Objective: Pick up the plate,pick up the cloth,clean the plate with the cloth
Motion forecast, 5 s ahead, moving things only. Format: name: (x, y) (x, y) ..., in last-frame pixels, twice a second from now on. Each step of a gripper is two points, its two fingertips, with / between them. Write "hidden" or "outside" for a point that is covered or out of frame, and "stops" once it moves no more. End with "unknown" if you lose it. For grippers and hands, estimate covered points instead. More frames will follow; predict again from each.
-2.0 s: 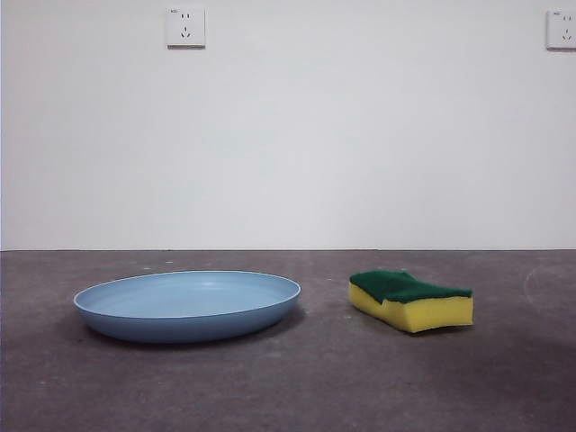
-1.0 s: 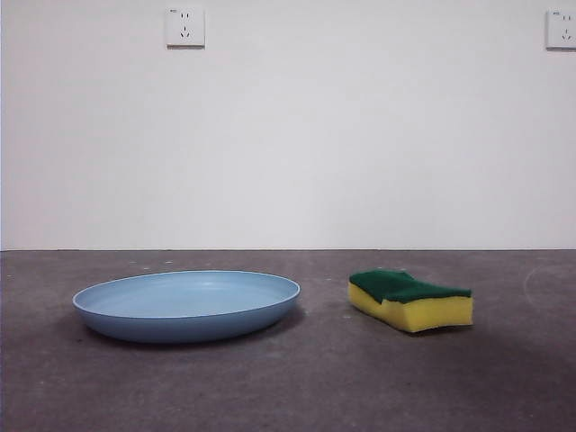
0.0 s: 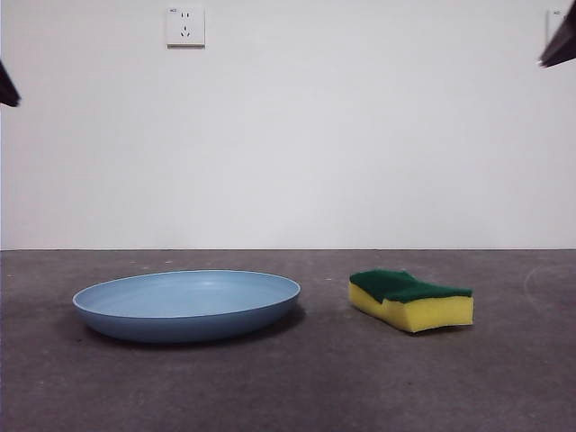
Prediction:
blue plate: (186, 306) (186, 306) (186, 306) (186, 306) (192, 297) (205, 279) (215, 195) (201, 149) (193, 151) stops
left gripper: (19, 101)/(14, 105) (87, 134)/(48, 158) (135, 193)/(87, 221) (138, 278)/(86, 296) (137, 283)/(94, 294) (137, 261)/(117, 264) (145, 179)/(135, 177) (132, 131)/(122, 130) (126, 129)/(116, 127) stops
right gripper: (540, 61)/(544, 66) (499, 85)/(538, 111) (471, 69)/(545, 122) (467, 68)/(540, 121) (456, 72)/(530, 124) (436, 81)/(512, 128) (395, 140)/(474, 168) (371, 280)/(448, 278) (378, 308)/(436, 296) (379, 269)/(420, 270) (395, 291)/(416, 288)

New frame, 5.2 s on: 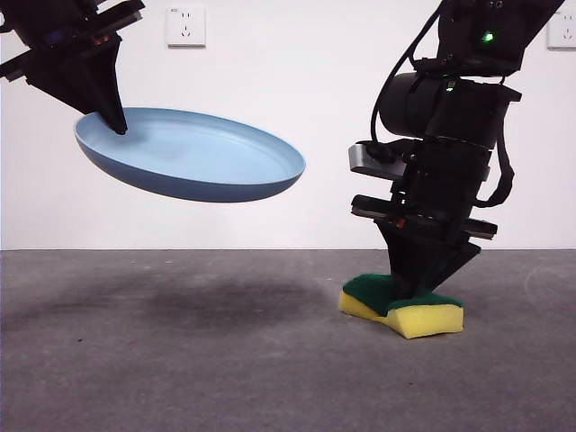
blue plate: (190, 154) (245, 171) (272, 178) (286, 178) (301, 164) (315, 159) (288, 187) (241, 245) (218, 289) (212, 301) (212, 301)
yellow and green sponge: (401, 306) (346, 153) (349, 154) (363, 198) (305, 149) (317, 170) (352, 135) (362, 39) (404, 73) (420, 183) (427, 294)
left gripper: (122, 133)/(113, 130) (173, 146)/(164, 143) (197, 147)/(188, 144) (209, 144)/(200, 141) (222, 140)/(213, 136) (234, 132)/(224, 129) (211, 152)/(202, 149) (175, 210)/(167, 208) (168, 247)/(144, 245) (185, 195)/(147, 197) (203, 94)/(164, 102)
right gripper: (402, 303)/(415, 297) (349, 147)/(362, 146) (351, 149)/(364, 148) (361, 195)/(374, 191) (308, 146)/(321, 144) (316, 168)/(329, 165) (349, 135)/(361, 132) (362, 35)/(375, 34) (405, 67)/(418, 65) (417, 177)/(435, 172) (404, 271)/(448, 266)

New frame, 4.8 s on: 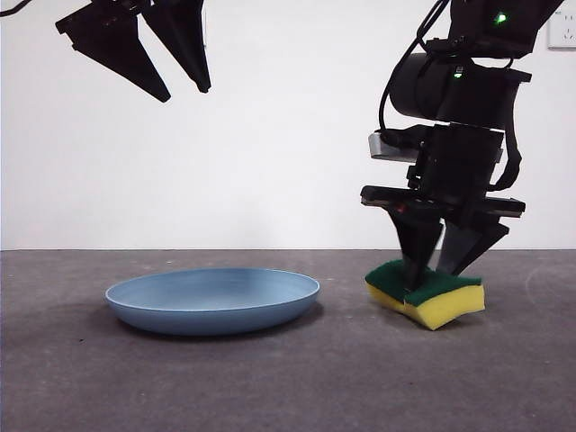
left gripper: (205, 91)/(167, 100) (198, 98)/(161, 105) (167, 65)/(162, 63) outside (87, 19)/(83, 25) (87, 11)/(83, 17) (73, 8)/(68, 14) outside outside outside outside
right gripper: (410, 289)/(440, 281) (395, 237)/(460, 238) (452, 61)/(457, 63) outside (551, 3)/(555, 6) stops

